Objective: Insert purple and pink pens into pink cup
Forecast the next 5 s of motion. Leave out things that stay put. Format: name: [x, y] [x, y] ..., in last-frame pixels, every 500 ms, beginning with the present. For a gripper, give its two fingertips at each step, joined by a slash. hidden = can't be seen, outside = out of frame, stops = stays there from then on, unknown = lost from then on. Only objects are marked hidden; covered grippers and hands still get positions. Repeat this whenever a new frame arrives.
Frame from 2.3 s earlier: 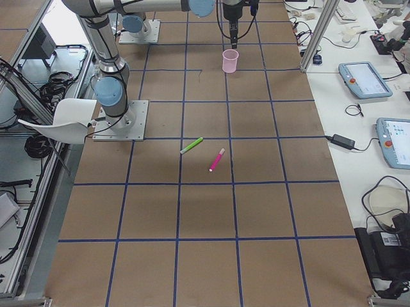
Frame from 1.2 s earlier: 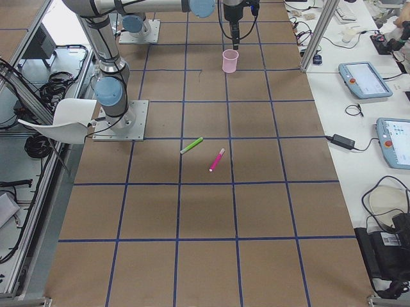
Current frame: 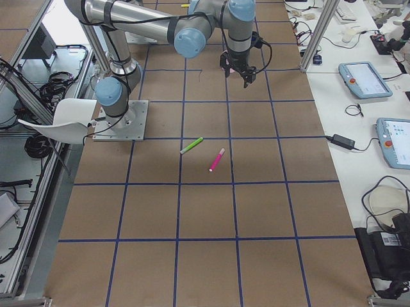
robot's left gripper: outside outside outside outside outside outside outside/[208, 1] [203, 1]/[210, 6] [207, 0]/[215, 5] [205, 4]/[214, 9] [204, 7]/[213, 11]
robot's right gripper: [229, 76]/[246, 86] [217, 99]/[236, 107] [210, 132]/[228, 139] [207, 152]/[225, 158] [206, 159]/[222, 163] [208, 161]/[221, 165] [209, 162]/[219, 165] [211, 162]/[218, 164] [214, 162]/[217, 163] [221, 151]/[225, 151] [227, 112]/[231, 112]

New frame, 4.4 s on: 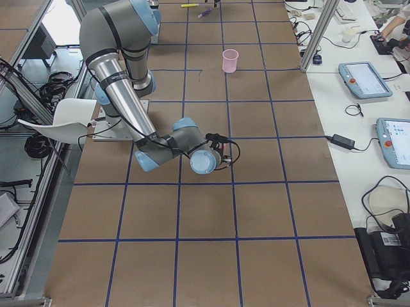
pink pen: hidden hidden [226, 80] [224, 54] [223, 45] [223, 48] [224, 50] [227, 55] [229, 61] stops
purple pen: [204, 13] [204, 13] [204, 13] hidden hidden hidden hidden hidden [231, 3] hidden hidden
robot's left gripper: [206, 3]/[214, 8] [204, 6]/[213, 11] [205, 7]/[212, 12] [205, 10]/[211, 13] [207, 12]/[209, 13] [213, 7]/[215, 8] [225, 0]/[227, 2] outside/[234, 0] [235, 3]/[237, 5] [237, 6]/[239, 7] [240, 12]/[243, 13]
robot's right gripper: [219, 155]/[223, 156] [227, 120]/[231, 120] [226, 83]/[229, 83] [221, 53]/[225, 53] [221, 44]/[224, 44] [221, 45]/[224, 45] [220, 50]/[223, 50] [222, 49]/[225, 49] [219, 48]/[230, 47] [226, 39]/[242, 38] [236, 39]/[251, 43]

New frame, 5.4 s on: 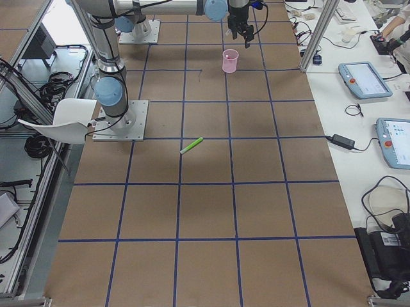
purple pen: hidden hidden hidden [233, 47] [232, 49] [233, 56] stops
robot's left gripper: [238, 19]/[241, 20] [237, 27]/[240, 28] [240, 32]/[243, 33] [238, 38]/[241, 39] [236, 40]/[239, 41] [235, 42]/[239, 44] [232, 39]/[242, 43] [231, 33]/[241, 38] [226, 16]/[233, 24] [220, 1]/[224, 8] outside/[216, 1]
robot's right gripper: [235, 39]/[247, 47] [229, 34]/[236, 44] [228, 31]/[230, 43] stops

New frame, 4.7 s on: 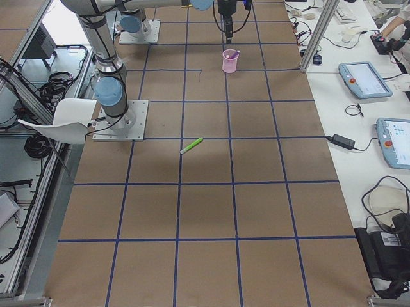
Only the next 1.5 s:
robot's left gripper: outside/[220, 5] outside/[214, 0] outside outside

